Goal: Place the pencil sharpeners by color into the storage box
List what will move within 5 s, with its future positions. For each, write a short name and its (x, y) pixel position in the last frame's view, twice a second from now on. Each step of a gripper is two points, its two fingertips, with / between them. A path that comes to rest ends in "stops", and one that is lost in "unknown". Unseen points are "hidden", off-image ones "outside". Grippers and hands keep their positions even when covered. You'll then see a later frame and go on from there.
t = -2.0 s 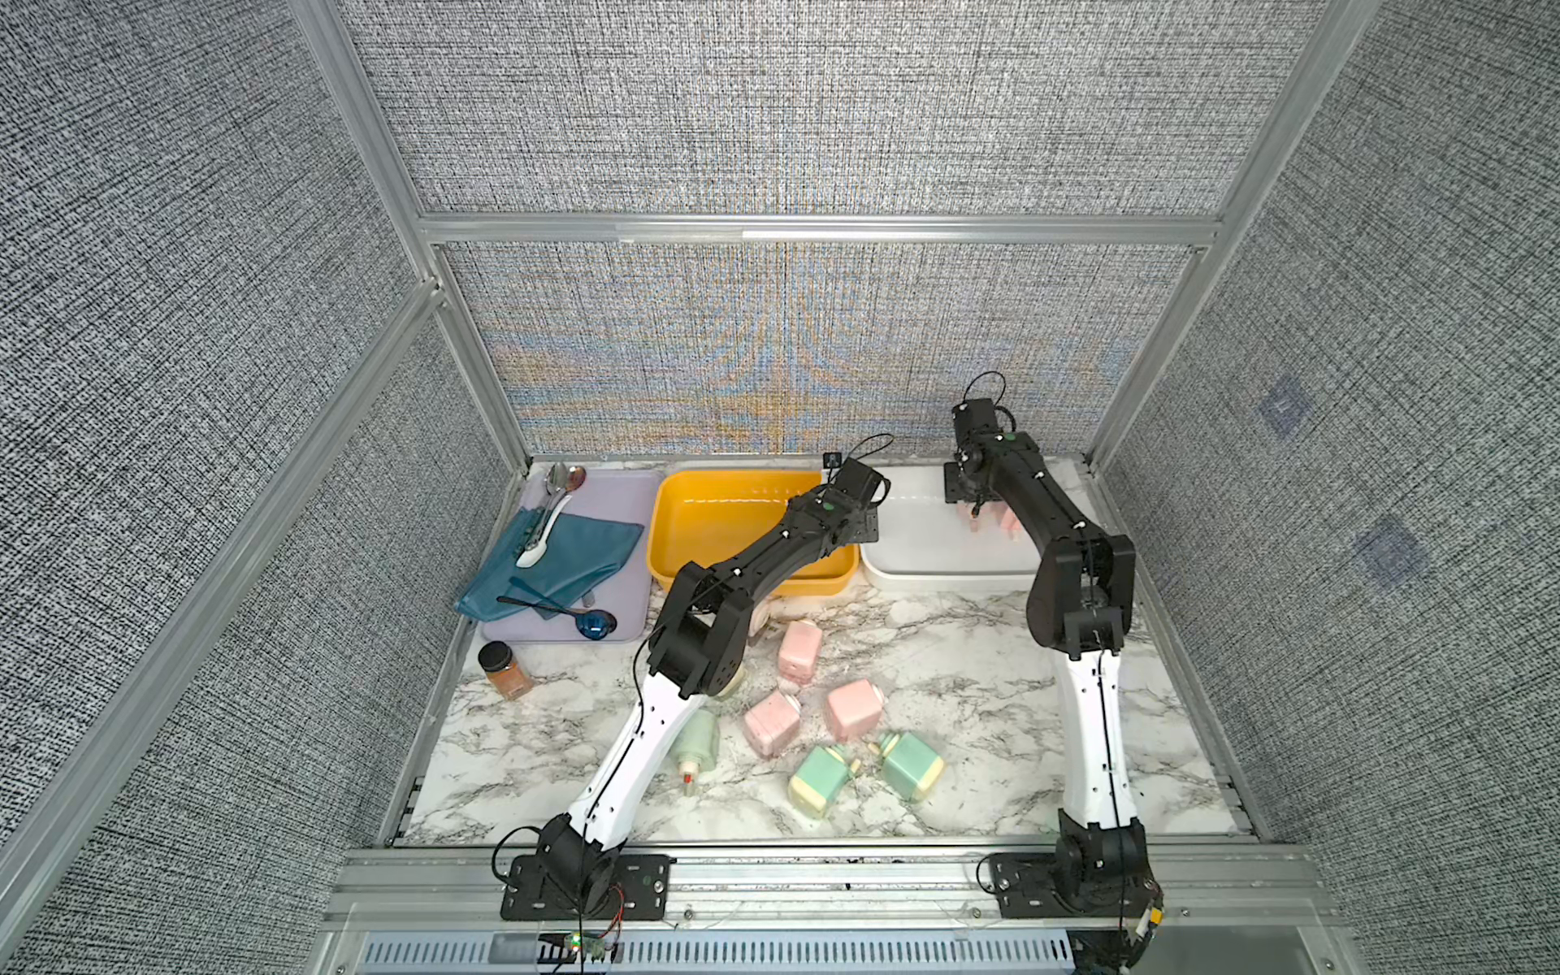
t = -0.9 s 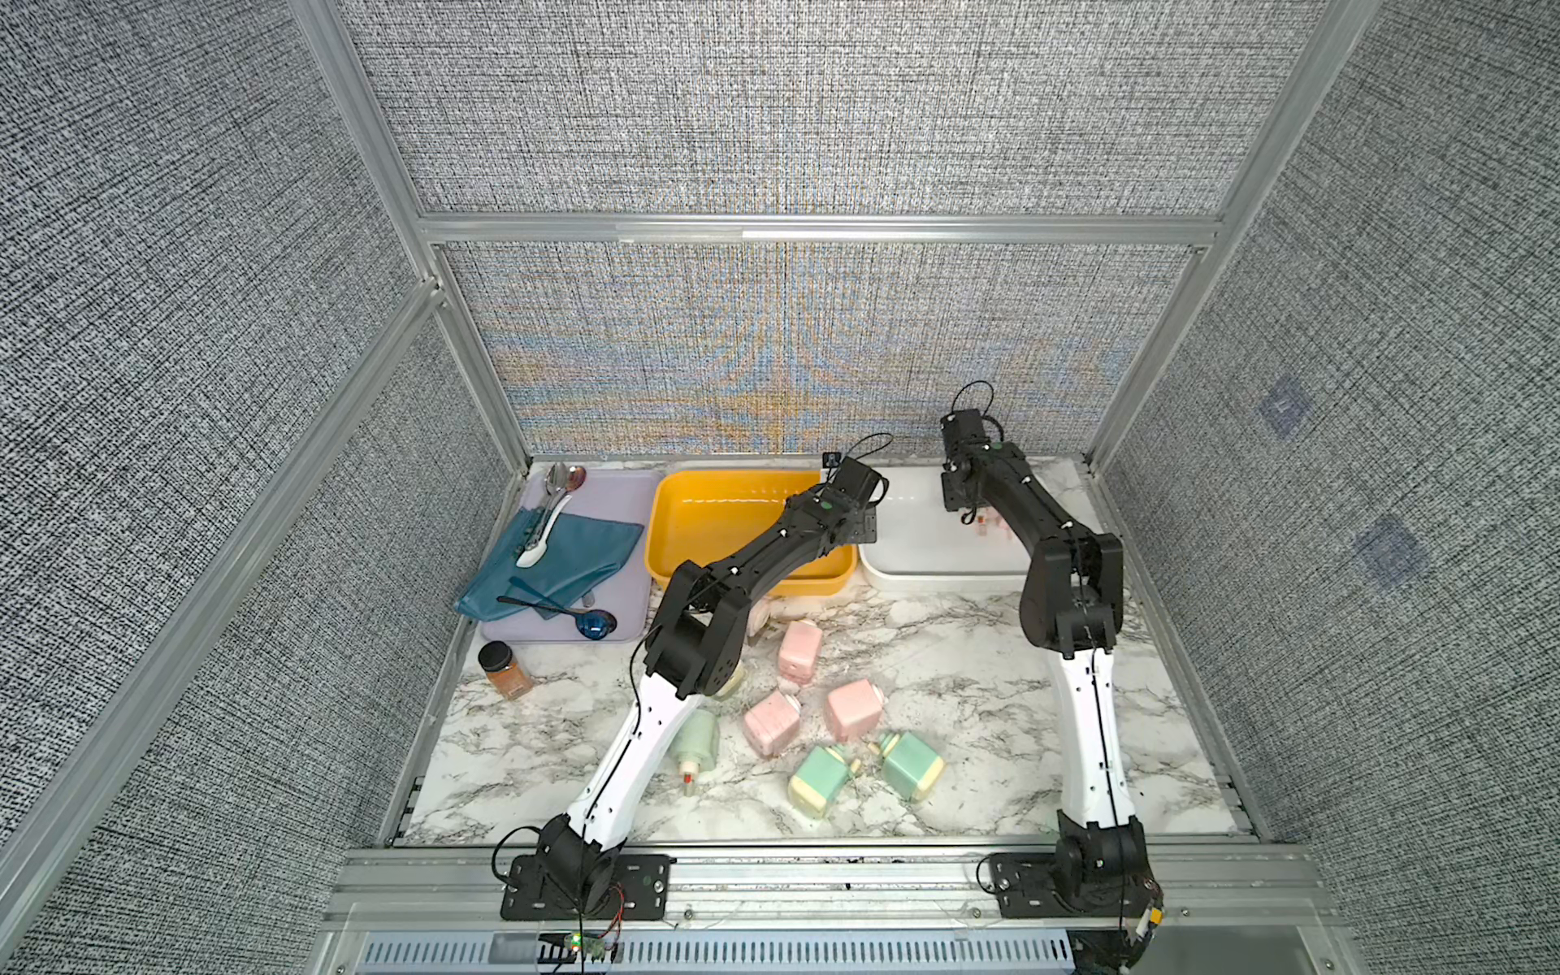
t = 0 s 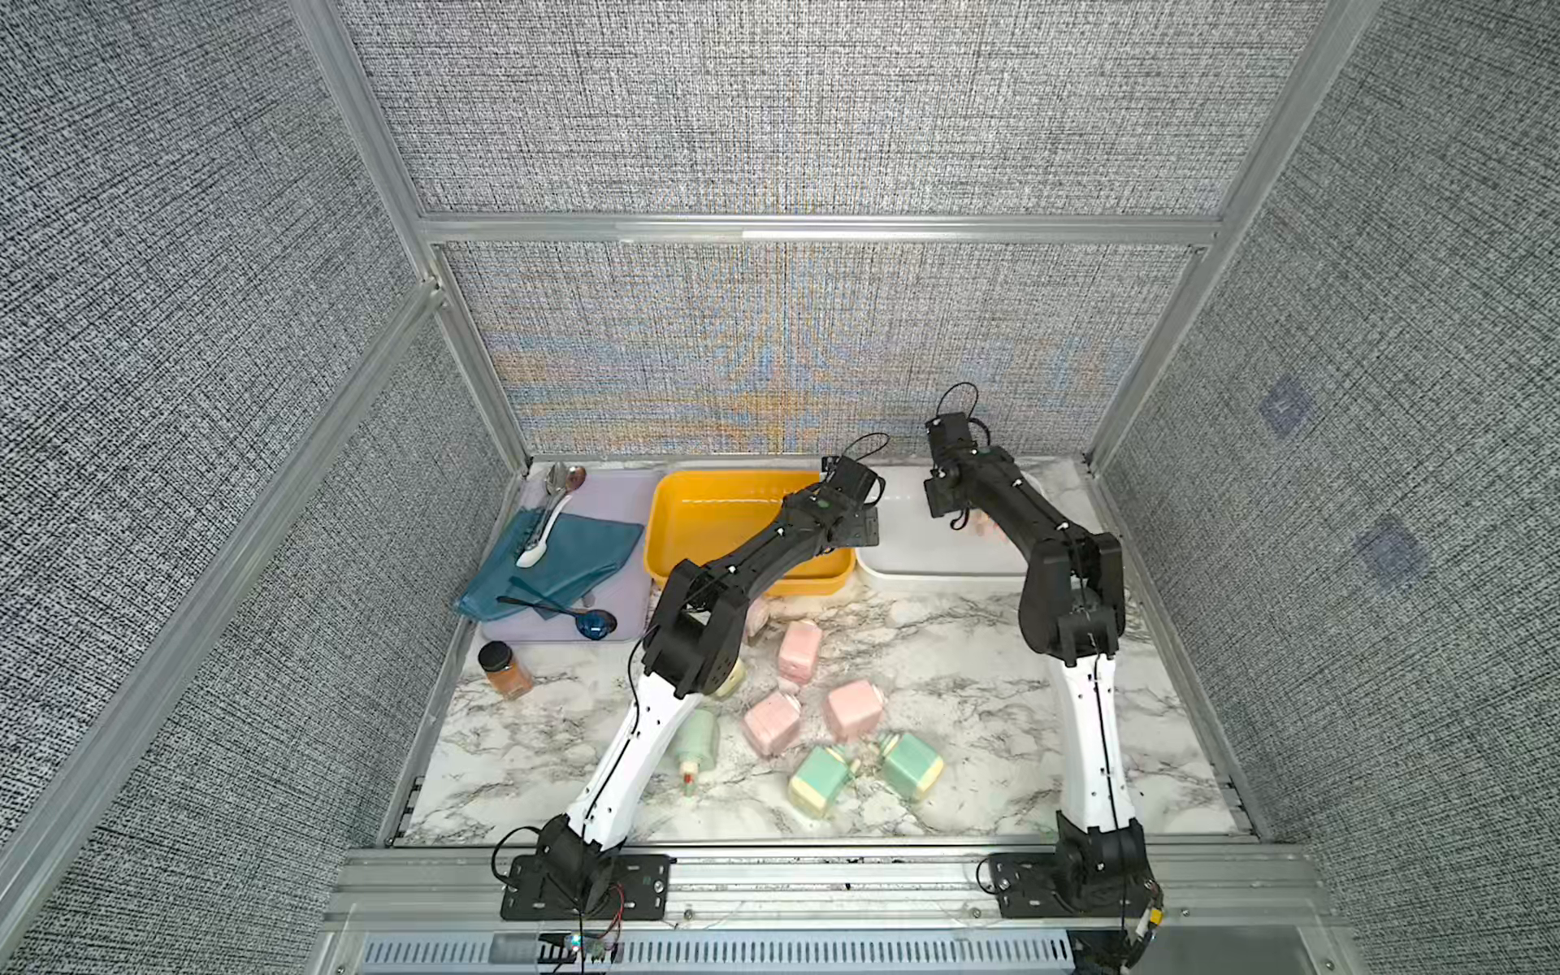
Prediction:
robot's left gripper: (812, 528)/(865, 525) (823, 534)/(876, 530) (824, 527)/(877, 523) (808, 533)/(862, 529) (808, 530)/(862, 526) (813, 523)/(870, 522) (795, 540)/(853, 552) (794, 588)/(838, 632) (793, 645)/(817, 708) (778, 653)/(802, 718) (762, 643)/(794, 706)
robot's right gripper: (951, 500)/(1001, 488) (971, 503)/(1022, 486) (977, 507)/(1028, 492) (962, 493)/(1016, 478) (954, 489)/(1009, 474) (929, 478)/(987, 470) (898, 481)/(950, 458) (863, 555)/(897, 504) (846, 666)/(850, 599) (856, 710)/(851, 642) (854, 733)/(843, 669)

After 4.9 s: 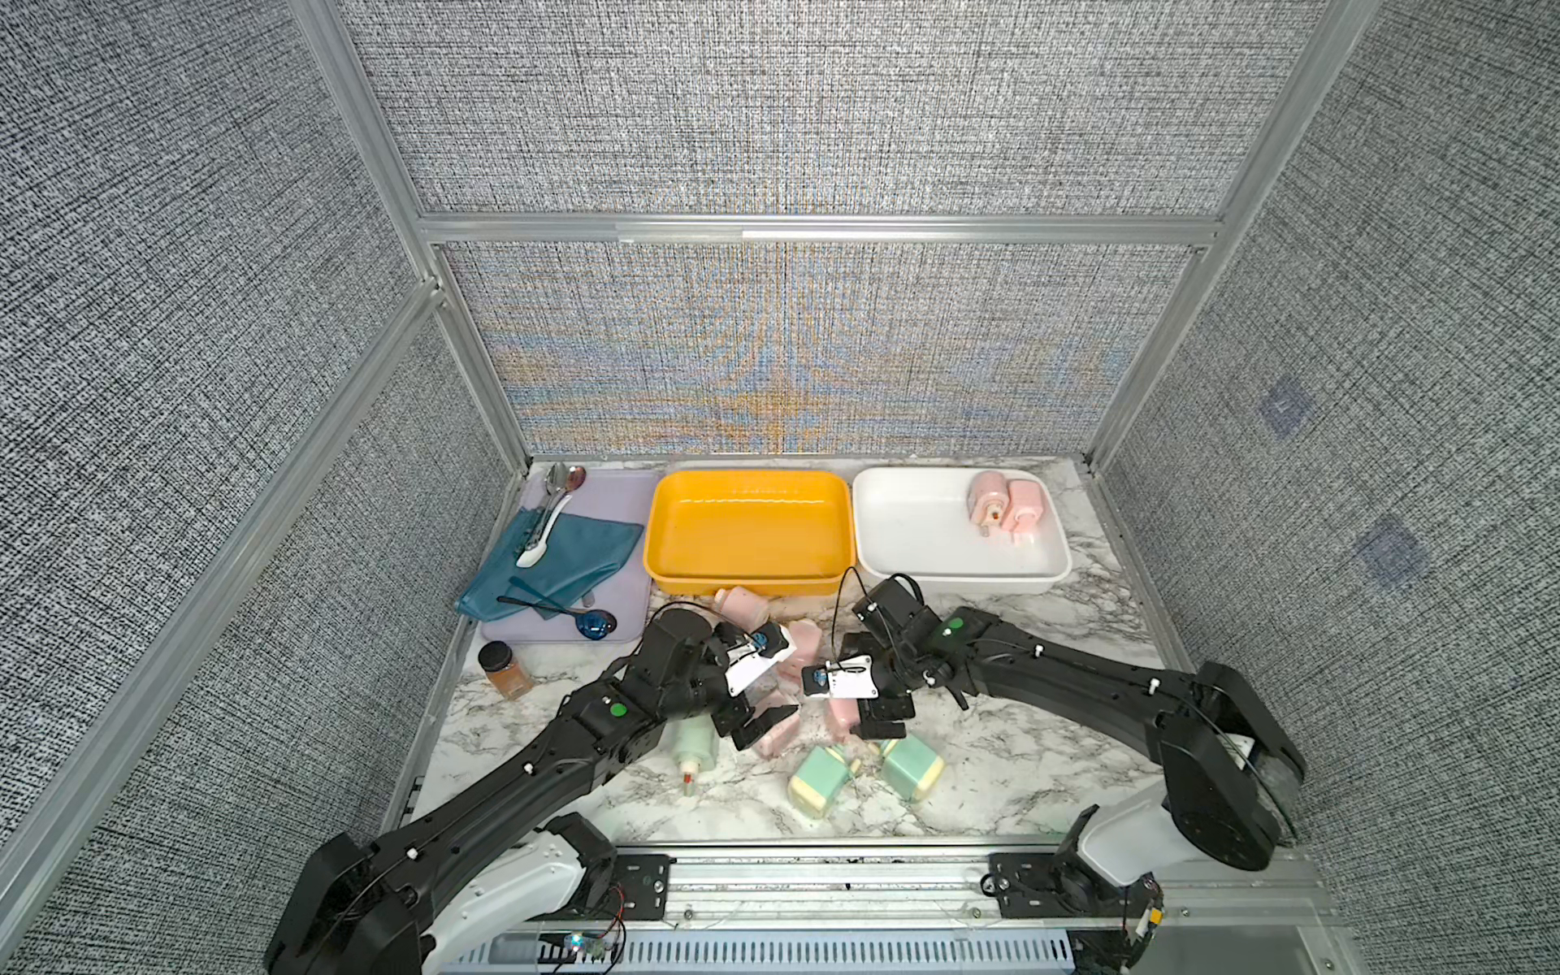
pink pencil sharpener: (851, 709) (848, 712) (848, 709) (848, 702) (870, 640) (903, 573) (944, 520) (957, 507) stops
robot's left gripper: (764, 646)/(794, 709) (762, 643)/(794, 705) (762, 642)/(794, 704) (760, 641)/(793, 702) (782, 603)/(820, 659) (788, 555)/(840, 591) (788, 528)/(847, 540) (805, 524)/(863, 530) (820, 517)/(876, 522) stops
robot's right gripper: (853, 732)/(842, 666) (852, 736)/(843, 685) (849, 721)/(845, 691) (850, 719)/(846, 682) (875, 672)/(881, 634) (888, 585)/(912, 557) (945, 506)/(981, 502) (938, 501)/(972, 500) stops

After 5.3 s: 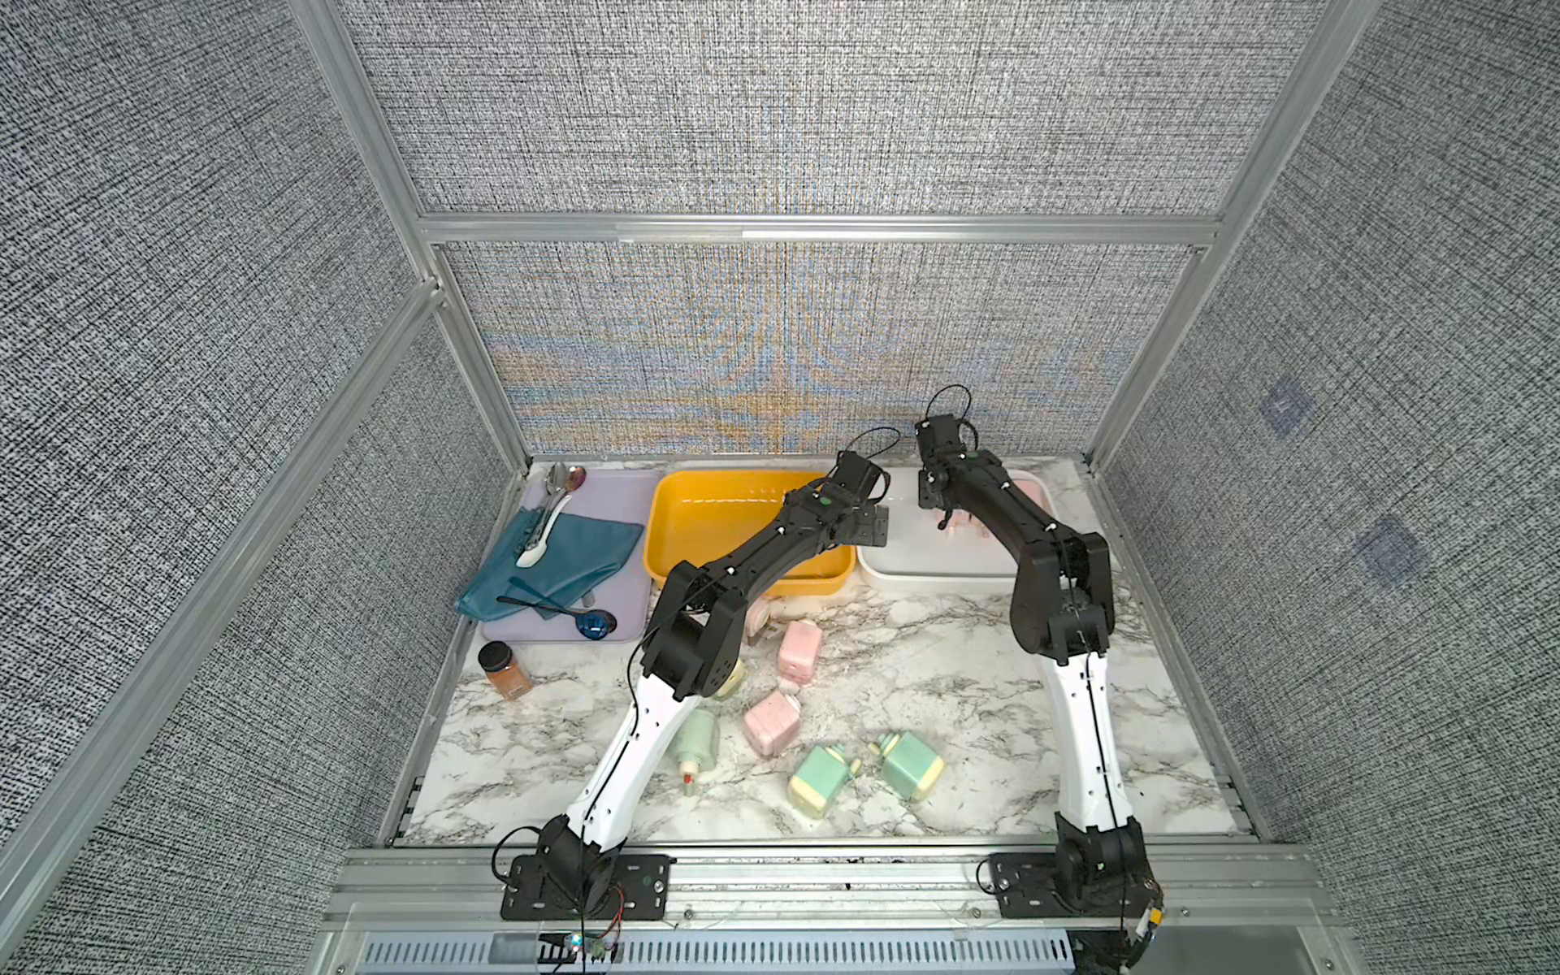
robot's left gripper: (824, 521)/(877, 525) (823, 521)/(876, 526) (822, 521)/(876, 526) (821, 523)/(875, 527) (820, 526)/(873, 531) (813, 535)/(867, 538) (809, 541)/(863, 543) (813, 532)/(869, 534) (795, 524)/(854, 532) (766, 565)/(824, 582) (766, 624)/(820, 654)
robot's right gripper: (940, 493)/(970, 492) (942, 491)/(972, 490) (943, 488)/(977, 486) (940, 498)/(978, 496) (931, 492)/(985, 481) (946, 503)/(998, 486) (948, 503)/(999, 485) (942, 489)/(997, 475) (963, 464)/(1027, 465) (965, 486)/(1027, 493) (965, 505)/(1024, 514)

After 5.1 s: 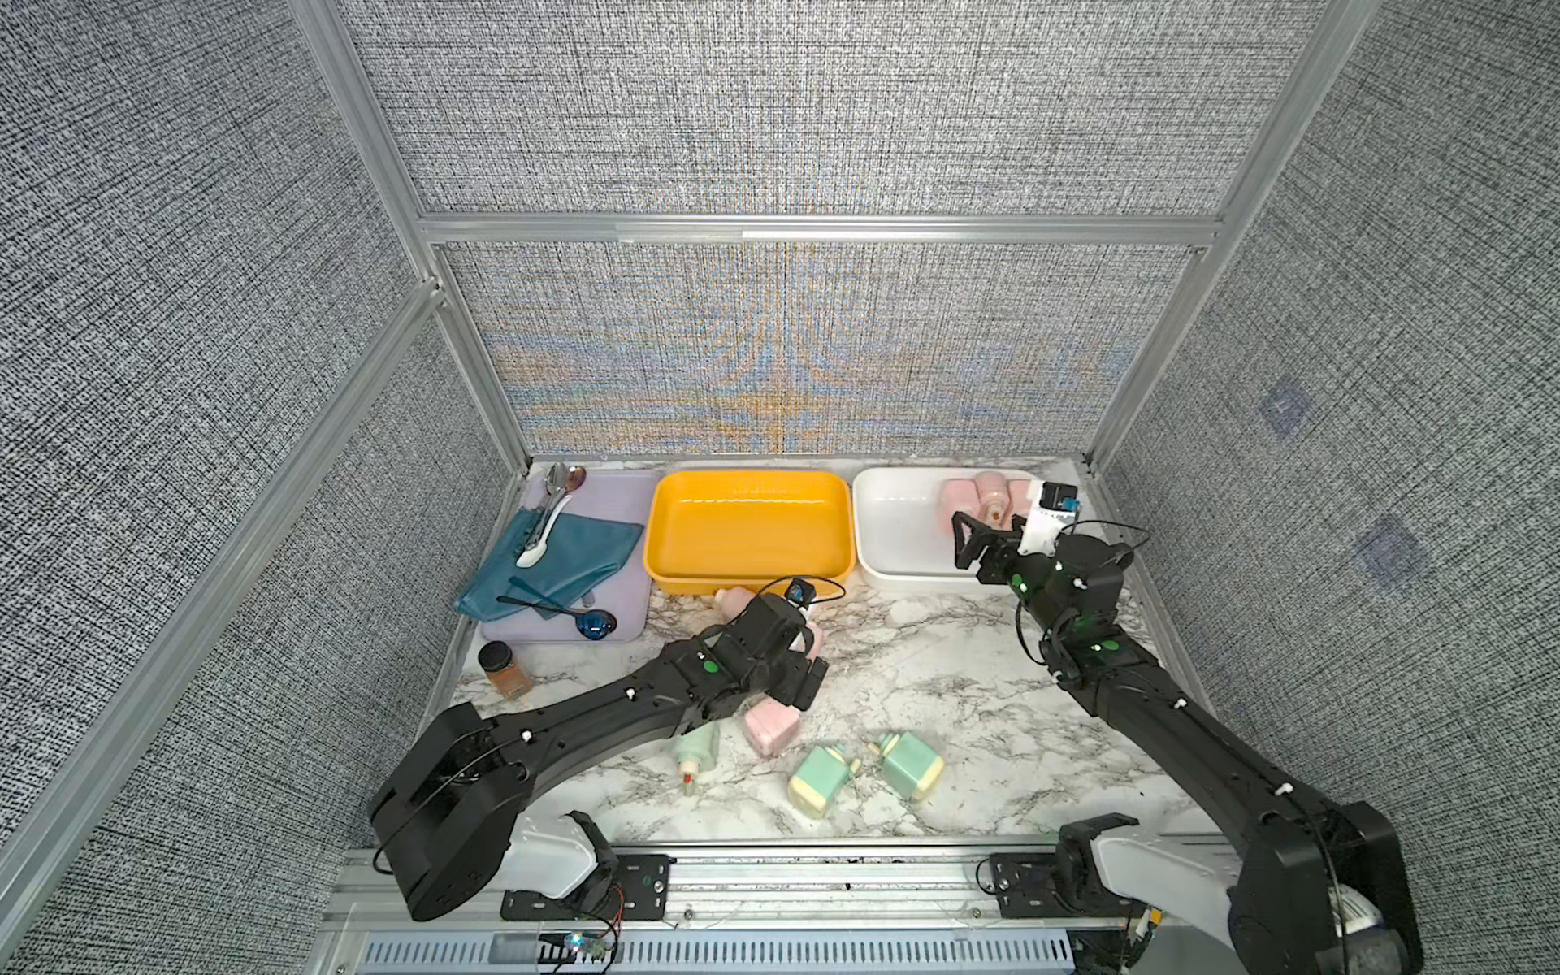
pink pencil sharpener: (799, 651) hidden hidden hidden (843, 643) (843, 630) stops
robot's left gripper: (767, 638)/(820, 668) (767, 637)/(817, 661) (773, 642)/(816, 664) (784, 645)/(815, 663) (826, 643)/(846, 676) (823, 609)/(836, 647) stops
robot's right gripper: (958, 513)/(1013, 519) (947, 523)/(999, 527) (950, 522)/(1004, 527) (943, 525)/(996, 522) (904, 561)/(955, 527) (888, 588)/(929, 532) (861, 625)/(876, 554) (851, 649)/(849, 582) (845, 646)/(839, 590) (842, 658)/(830, 606) (845, 653)/(838, 607)

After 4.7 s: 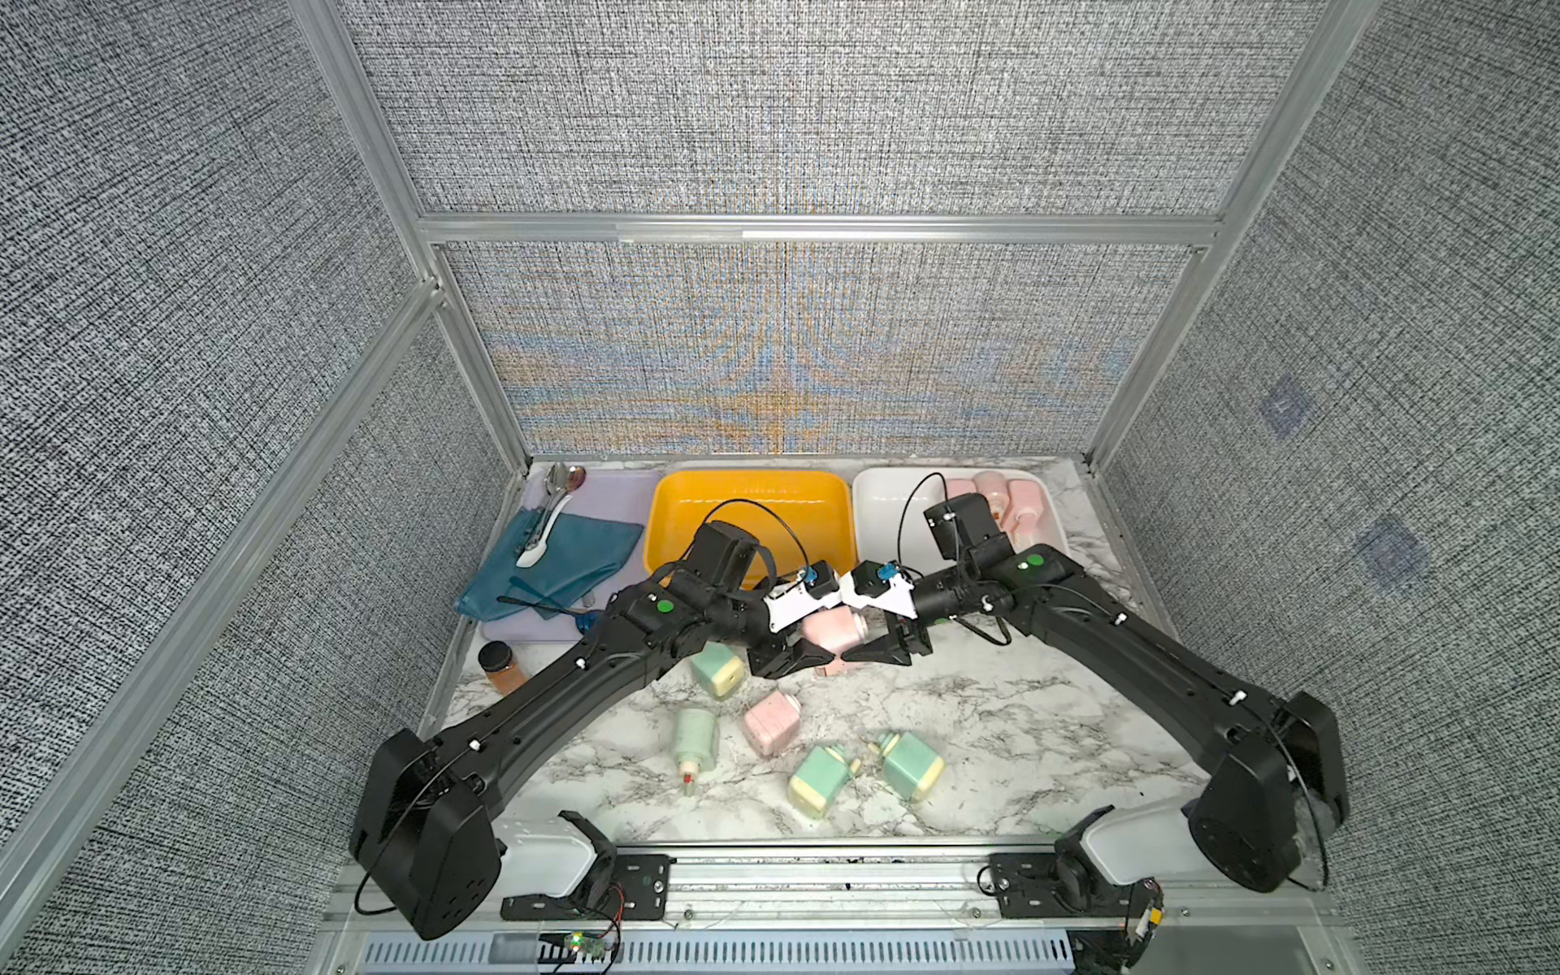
pink pencil sharpener: (834, 634) (838, 631) (846, 606) (877, 542) (907, 501) (917, 492) (921, 492) hidden hidden hidden hidden
robot's left gripper: (819, 618)/(830, 657) (823, 615)/(835, 654) (810, 583)/(838, 644) (778, 540)/(828, 579) (789, 525)/(845, 546) (803, 514)/(859, 526) (810, 517)/(865, 524) (823, 526)/(876, 530) (817, 538)/(871, 542) stops
robot's right gripper: (842, 659)/(833, 608) (844, 652)/(838, 611) (852, 627)/(851, 592) (869, 550)/(891, 527) (899, 501)/(931, 498) (904, 493)/(936, 492) (913, 493)/(945, 494) stops

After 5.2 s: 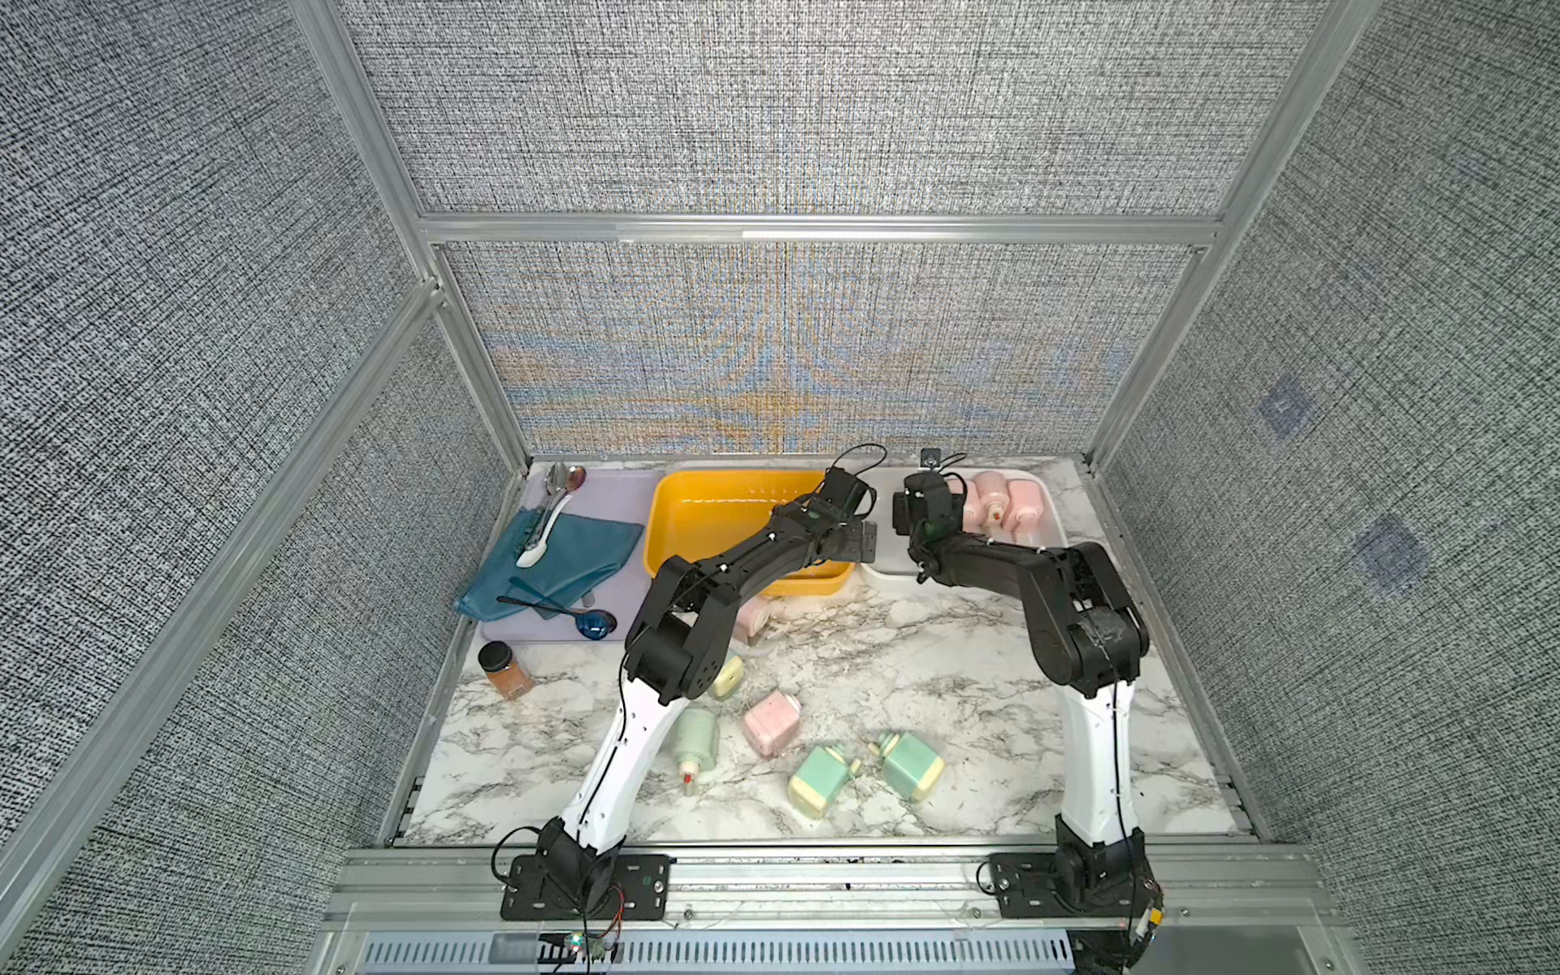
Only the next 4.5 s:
robot's left gripper: (812, 538)/(865, 542) (812, 538)/(865, 542) (812, 549)/(865, 550) (817, 554)/(870, 555) (820, 556)/(873, 556) (826, 564)/(879, 562) (826, 546)/(881, 546) (797, 548)/(856, 555) (737, 587)/(799, 606) (731, 685)/(788, 716)
robot's right gripper: (908, 495)/(948, 496) (902, 477)/(957, 474) (911, 480)/(965, 473) (915, 478)/(968, 473) (904, 489)/(957, 480) (915, 490)/(968, 482) (918, 479)/(975, 474) (927, 479)/(988, 480) (926, 486)/(986, 485) (930, 500)/(990, 499)

